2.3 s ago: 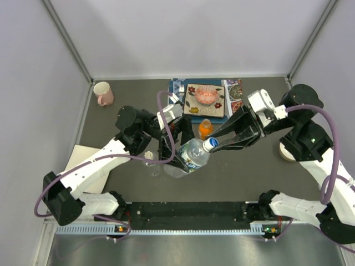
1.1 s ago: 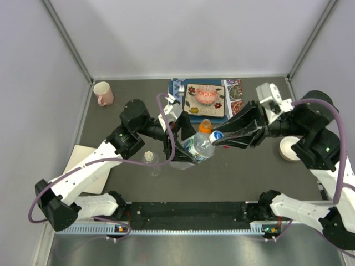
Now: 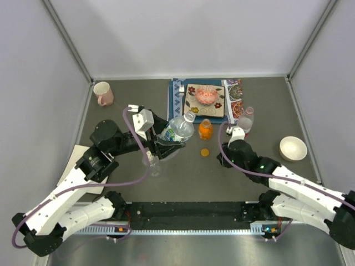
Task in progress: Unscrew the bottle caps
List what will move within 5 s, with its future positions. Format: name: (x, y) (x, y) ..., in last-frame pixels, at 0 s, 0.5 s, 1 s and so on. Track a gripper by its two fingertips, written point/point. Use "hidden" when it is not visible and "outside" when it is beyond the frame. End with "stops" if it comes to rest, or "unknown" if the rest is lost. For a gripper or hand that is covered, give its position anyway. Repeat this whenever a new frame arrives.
water bottle with blue-green label: (176, 135) (172, 136) (172, 136) (174, 136) (178, 138) (181, 139) (181, 139) (186, 139) (198, 140) (214, 146) (229, 153)
robot's left gripper: (180, 127)/(185, 143) (176, 129)/(182, 144) (176, 129)/(182, 144) (176, 129)/(183, 144) (185, 131)/(190, 145) (186, 131)/(191, 145) (186, 131)/(191, 145) (186, 131)/(191, 145) (176, 123)/(187, 141) (150, 119)/(169, 132) (147, 124)/(166, 134)
robot's right gripper: (220, 156)/(223, 156) (216, 164)/(220, 163) (211, 163)/(221, 161) (214, 132)/(227, 130) (202, 116)/(213, 108) (187, 119)/(195, 113) (188, 119)/(192, 115) (189, 120)/(192, 117) (208, 120)/(212, 117) (237, 133)/(243, 132) (240, 139)/(246, 139)

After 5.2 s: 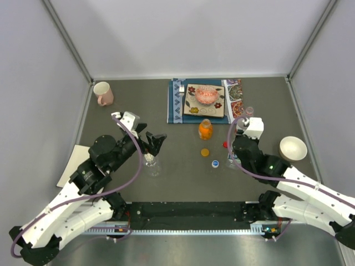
robot's left gripper: (147, 124)/(166, 135) (148, 125)/(166, 135) (148, 125)/(166, 135) (148, 126)/(167, 136) (148, 126)/(167, 136) (148, 126)/(167, 136) (147, 126)/(166, 135) (116, 127)/(137, 123) (114, 140)/(132, 131) (113, 148)/(131, 138) (114, 150)/(132, 140)
robot's right gripper: (238, 138)/(245, 138) (235, 139)/(243, 139) (233, 142)/(244, 142) (233, 143)/(243, 143) (232, 143)/(244, 143) (231, 144)/(244, 144) (228, 126)/(244, 125) (173, 153)/(185, 143) (147, 154)/(159, 142) (144, 159)/(155, 147) (145, 161)/(153, 153)

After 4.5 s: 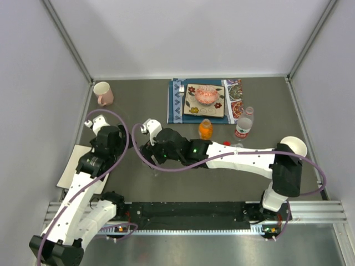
clear unlabelled bottle: (151, 165) (151, 165) (156, 163) (174, 143) (182, 135) (179, 139) (178, 144) (179, 143) (181, 141) (181, 142) (180, 131)
cream bottle cap: hidden hidden hidden hidden (193, 117) (191, 118) (188, 118) (190, 119) (195, 119) (195, 119) (191, 110)
robot's left gripper: (113, 148)/(131, 138) (114, 150)/(132, 140) (115, 151)/(132, 140) (121, 139)/(138, 130) (167, 121)/(174, 133) (172, 128)/(178, 146) (180, 129)/(184, 148) (184, 132)/(186, 151) (187, 130)/(189, 147) (190, 136)/(191, 148) (183, 126)/(190, 137)
robot's right gripper: (144, 159)/(155, 148) (145, 161)/(152, 153) (146, 157)/(150, 152) (175, 132)/(181, 128) (188, 124)/(193, 122) (187, 121)/(191, 119) (183, 123)/(187, 121) (183, 126)/(187, 123) (189, 123)/(192, 120) (190, 123)/(193, 120) (193, 114)/(203, 109)

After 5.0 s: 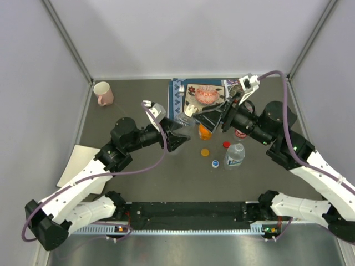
clear unlabelled bottle: (180, 131) (178, 128) (177, 126) (176, 125) (183, 145) (186, 160) (187, 155) (188, 145) (187, 133) (184, 123) (183, 126)
cream bottle cap: (191, 110) (188, 108) (185, 106) (185, 105) (196, 125) (201, 144) (202, 138) (202, 125) (198, 111) (191, 104) (190, 106)
robot's left gripper: (183, 126)/(190, 137) (175, 119)/(186, 129) (175, 119)/(186, 129) (176, 121)/(187, 131) (196, 137)/(196, 153) (199, 162)/(189, 176) (200, 159)/(192, 174) (200, 144)/(200, 159) (190, 125)/(198, 138) (182, 120)/(194, 130) (181, 120)/(193, 130)
robot's right gripper: (193, 114)/(203, 108) (183, 106)/(195, 104) (177, 106)/(187, 104) (180, 107)/(185, 106) (189, 128)/(191, 122) (195, 155)/(191, 147) (195, 155)/(191, 142) (190, 141)/(193, 119) (195, 108)/(209, 100) (184, 104)/(199, 101) (185, 104)/(189, 103)

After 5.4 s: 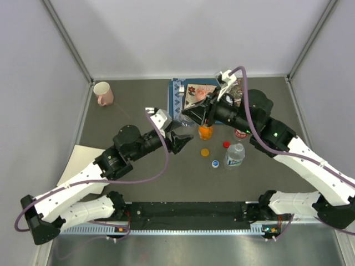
clear unlabelled bottle: (183, 127) (185, 150) (188, 161) (190, 157) (194, 148) (191, 130) (187, 122) (186, 123) (187, 135) (192, 157) (190, 164)
cream bottle cap: (190, 108) (198, 132) (203, 145) (205, 140) (207, 127) (200, 108) (193, 103) (192, 104) (196, 116) (204, 141) (206, 149)
robot's left gripper: (184, 124)/(194, 136) (201, 152)/(195, 168) (200, 165)/(189, 177) (202, 156)/(195, 169) (203, 145)/(201, 159) (193, 124)/(202, 136) (184, 119)/(196, 129) (183, 119)/(195, 129) (193, 129)/(199, 144) (204, 155)/(196, 171) (202, 165)/(191, 178)
robot's right gripper: (183, 111)/(187, 108) (192, 143)/(191, 136) (199, 157)/(195, 149) (197, 155)/(192, 139) (194, 124)/(201, 103) (192, 103)/(208, 97) (184, 104)/(198, 102) (188, 103)/(193, 103) (191, 118)/(194, 113) (198, 149)/(196, 141) (201, 157)/(197, 149)

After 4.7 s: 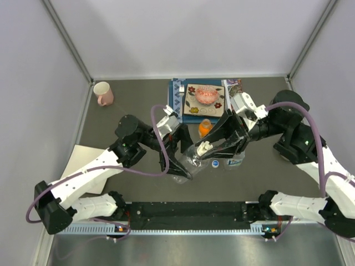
clear unlabelled bottle: (191, 162) (189, 166) (190, 164) (192, 160) (191, 161) (189, 165) (188, 163) (181, 150) (155, 139) (135, 132) (132, 136)
cream bottle cap: (205, 148) (207, 150) (208, 148) (208, 145) (209, 146) (224, 155) (229, 148) (217, 124) hidden hidden hidden
robot's left gripper: (203, 161)/(192, 176) (202, 165)/(191, 178) (204, 162)/(193, 176) (204, 157)/(196, 172) (203, 159)/(195, 174) (203, 160)/(195, 174) (198, 169)/(188, 181) (191, 138)/(195, 151) (154, 125)/(167, 133) (135, 126)/(149, 133) (132, 128)/(145, 135)
robot's right gripper: (199, 156)/(196, 147) (202, 157)/(199, 148) (203, 155)/(201, 146) (203, 149)/(201, 141) (205, 152)/(203, 143) (205, 151)/(204, 143) (230, 167)/(226, 156) (209, 118)/(213, 112) (195, 136)/(199, 132) (183, 157)/(188, 154) (182, 164)/(186, 162)

